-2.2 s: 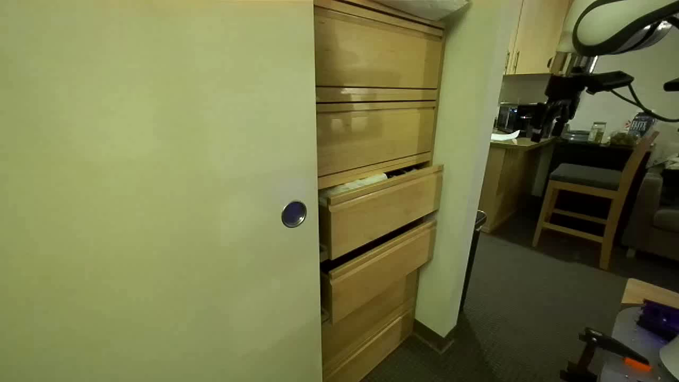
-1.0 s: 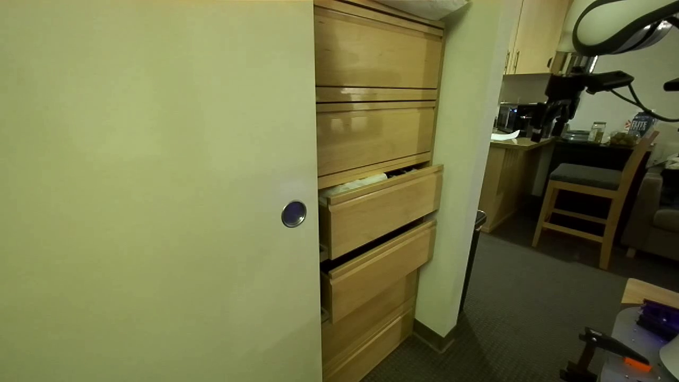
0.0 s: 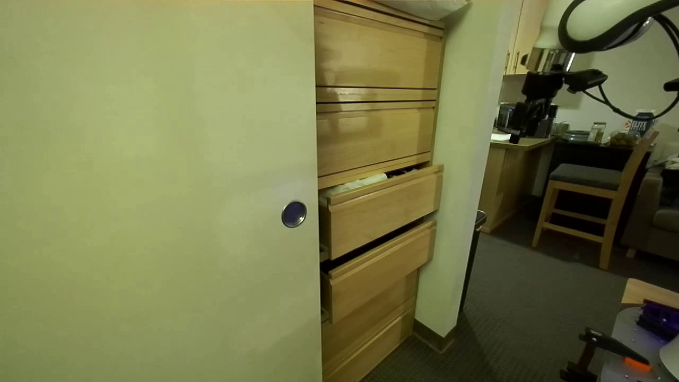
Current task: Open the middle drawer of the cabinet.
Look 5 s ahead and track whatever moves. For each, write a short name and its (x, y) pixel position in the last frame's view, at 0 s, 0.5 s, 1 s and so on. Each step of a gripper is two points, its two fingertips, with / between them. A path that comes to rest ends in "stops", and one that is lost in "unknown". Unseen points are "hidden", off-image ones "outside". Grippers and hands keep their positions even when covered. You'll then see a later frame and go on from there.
gripper: (530, 136)/(514, 143) (500, 140)/(488, 149) (465, 145)/(454, 154) (439, 148)/(427, 157) (420, 147)/(408, 157) (405, 144)/(396, 154) (397, 141)/(391, 153) (397, 142)/(391, 154) (395, 148)/(390, 160) (392, 160)/(388, 173) (388, 166)/(387, 180)

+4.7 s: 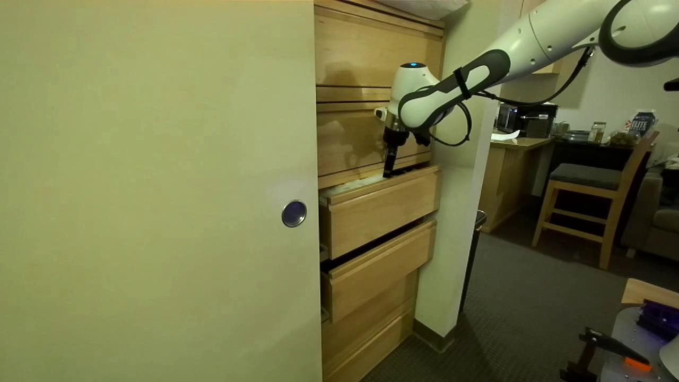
gripper: (388, 163)/(386, 176) (389, 166)/(389, 180) (393, 171)/(396, 185) (395, 176)/(398, 189) (395, 176)/(400, 189) (396, 176)/(405, 189) (395, 177)/(407, 190) (387, 187)/(403, 201) (394, 185)/(409, 199) (408, 176)/(420, 189) (416, 172)/(428, 186)

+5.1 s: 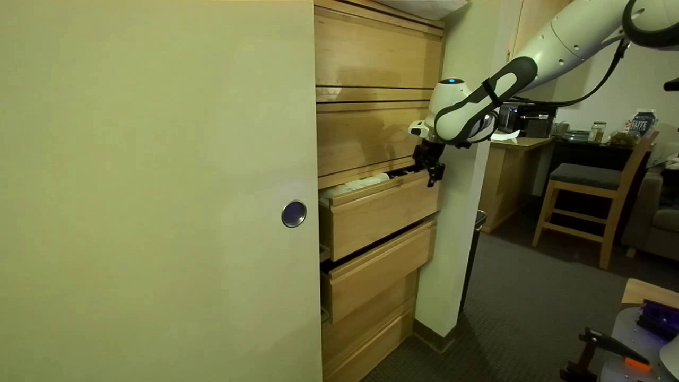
wooden drawer with clothes: (371, 204) (371, 204) (371, 204) (371, 204) (371, 204) (371, 204) (374, 205) (377, 206) (382, 208) (386, 210) (391, 211)
gripper: (417, 172)/(430, 186) (416, 173)/(428, 187) (402, 167)/(413, 182) (389, 173)/(399, 188) (387, 180)/(397, 195) (395, 180)/(405, 195) (409, 179)/(421, 193) (418, 177)/(433, 190) (426, 180)/(442, 193) (435, 183)/(452, 195) (447, 181)/(465, 193)

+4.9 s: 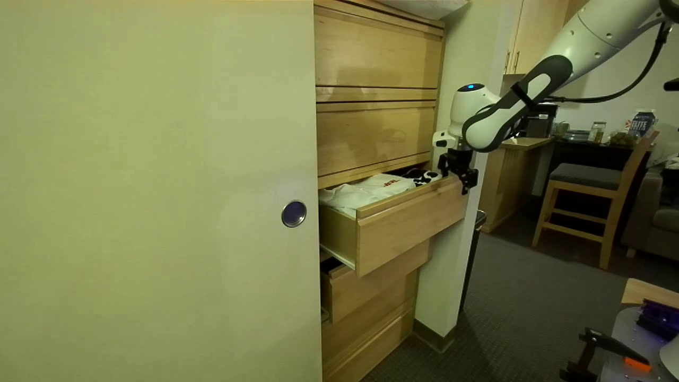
wooden drawer with clothes: (390, 211) (395, 213) (400, 215) (407, 219) (414, 222) (420, 226) (425, 228) stops
gripper: (445, 182)/(463, 194) (456, 178)/(475, 191) (463, 181)/(485, 193) (474, 184)/(499, 195) (485, 186)/(513, 196) (499, 187)/(528, 197) (508, 189)/(538, 198) (513, 190)/(543, 199) (515, 191)/(546, 199) (513, 191)/(544, 201) (484, 180)/(508, 193)

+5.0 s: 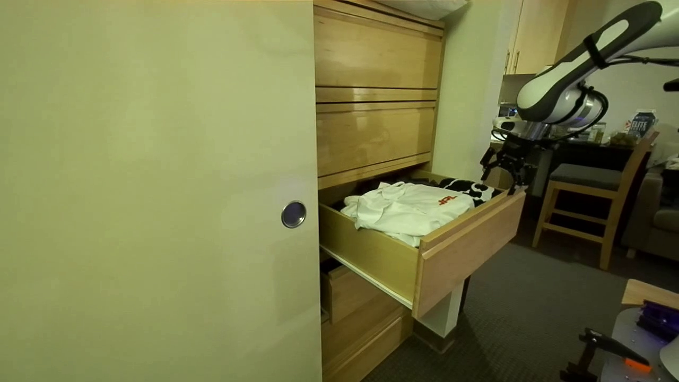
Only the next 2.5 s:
gripper: (484, 180)/(508, 193) (472, 150)/(486, 164) (482, 143)/(486, 157) (492, 143)/(489, 157) (499, 141)/(496, 153) (512, 136)/(510, 149)

